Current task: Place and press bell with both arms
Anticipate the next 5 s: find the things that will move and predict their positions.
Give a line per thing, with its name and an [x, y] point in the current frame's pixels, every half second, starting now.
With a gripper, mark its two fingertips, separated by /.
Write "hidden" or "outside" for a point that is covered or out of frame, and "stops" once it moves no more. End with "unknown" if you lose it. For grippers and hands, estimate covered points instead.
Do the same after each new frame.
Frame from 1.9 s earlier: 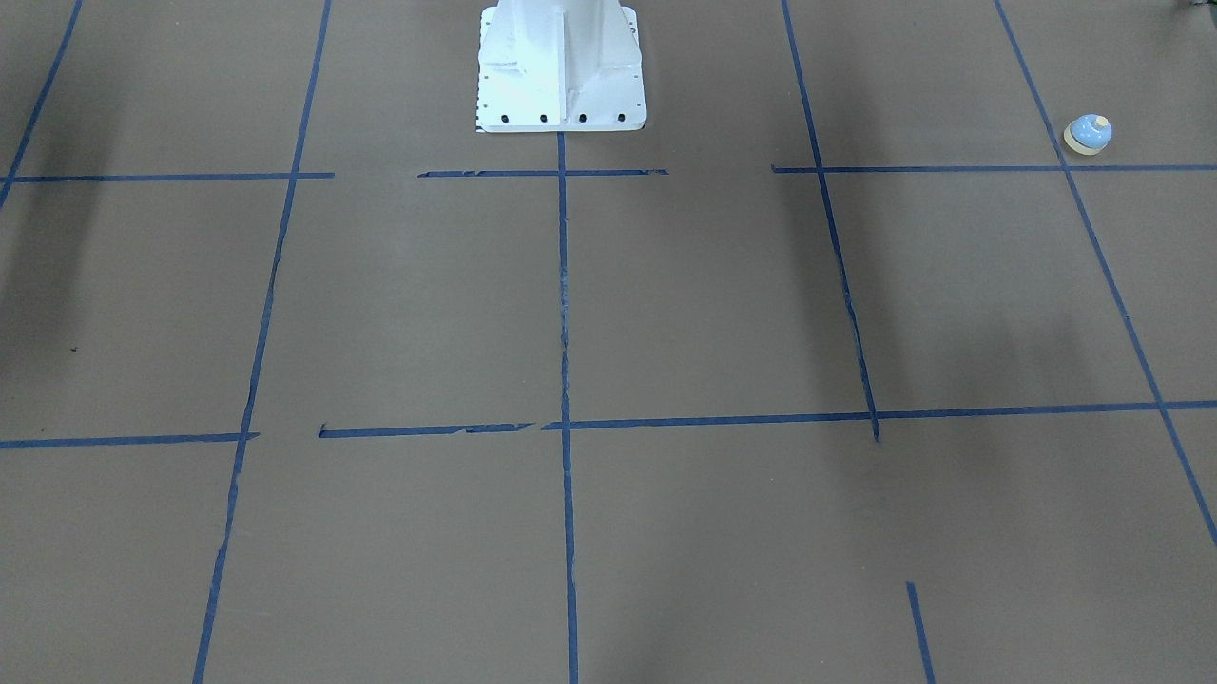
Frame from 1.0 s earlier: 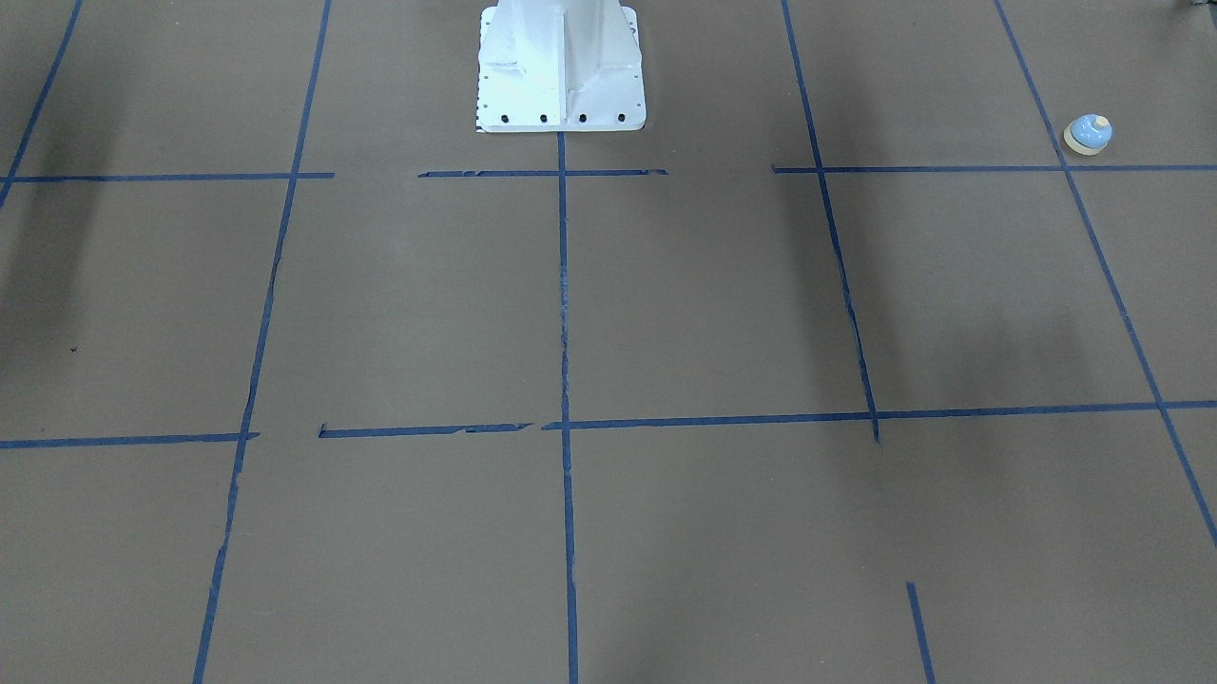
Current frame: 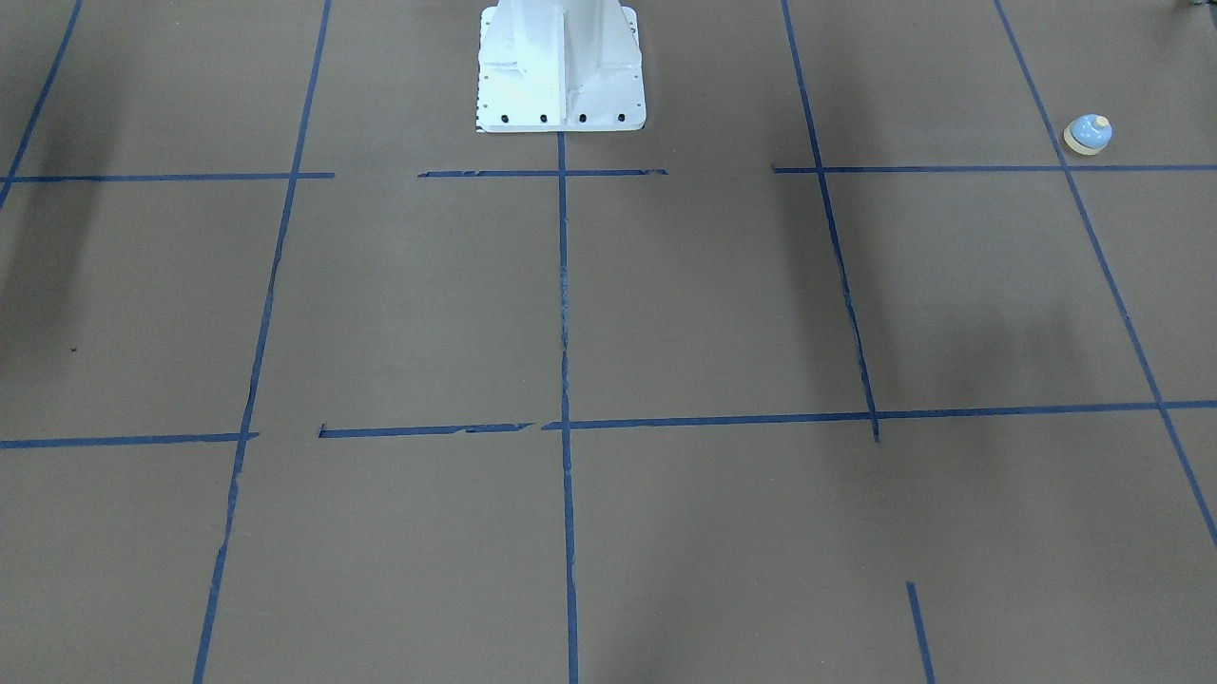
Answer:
small light blue bell: [1088, 135] [1088, 135] [1088, 135] [1088, 135] [1088, 135] [1088, 135] [1088, 135] [1088, 135] [1088, 135] [1073, 135] [1051, 135]
robot's left gripper: outside outside outside outside/[1178, 132] [1200, 173]/[1138, 160] [1153, 164]/[1097, 151] [1134, 142]/[1080, 129] [1127, 137]/[1075, 124] [1120, 138]/[1068, 124] [1113, 146]/[1063, 132] [1095, 150]/[1059, 137]

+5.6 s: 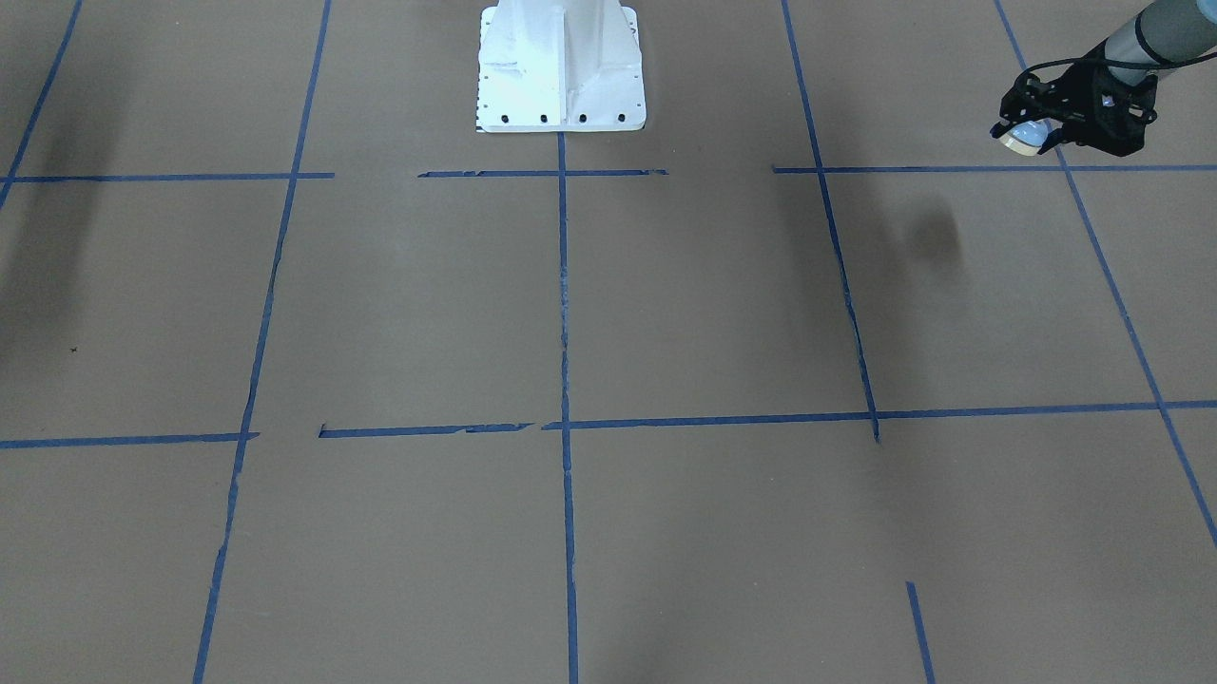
small light blue bell: [1027, 135] [870, 213] [714, 291] [578, 357] [567, 357] stops
robot's left gripper: [1035, 152]/[996, 138] [907, 201]/[862, 191] [710, 254]/[661, 254] [597, 335]/[550, 341] [581, 343]/[535, 350] [589, 353]/[536, 362] [590, 343]/[522, 353] [665, 294]/[592, 296] [794, 244]/[721, 234] [882, 207]/[811, 192] [907, 188]/[837, 172]
robot's right gripper: outside outside outside outside outside outside outside outside [226, 256]/[150, 267] [474, 293]/[409, 286] [539, 345]/[527, 342]

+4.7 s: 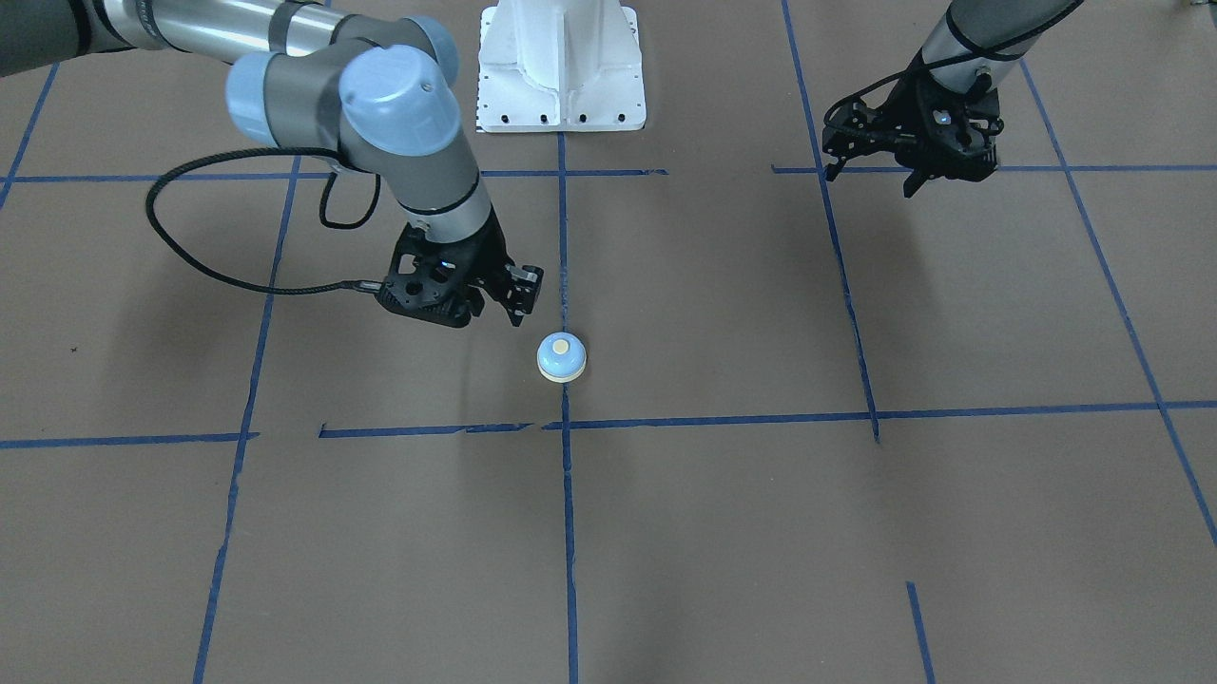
robot's left gripper: [901, 194]/[830, 179] [908, 186]/[838, 170] [909, 184]/[838, 168] [908, 183]/[837, 167] [909, 183]/[838, 167] [952, 191]/[879, 173] [1077, 198]/[998, 177] outside/[1143, 177] outside outside outside
robot's right gripper: [519, 323]/[474, 314] [549, 355]/[549, 355] [564, 356]/[564, 356] [566, 353]/[566, 353] [543, 342]/[543, 342] [370, 313]/[370, 313] [129, 291]/[89, 294] outside outside outside outside

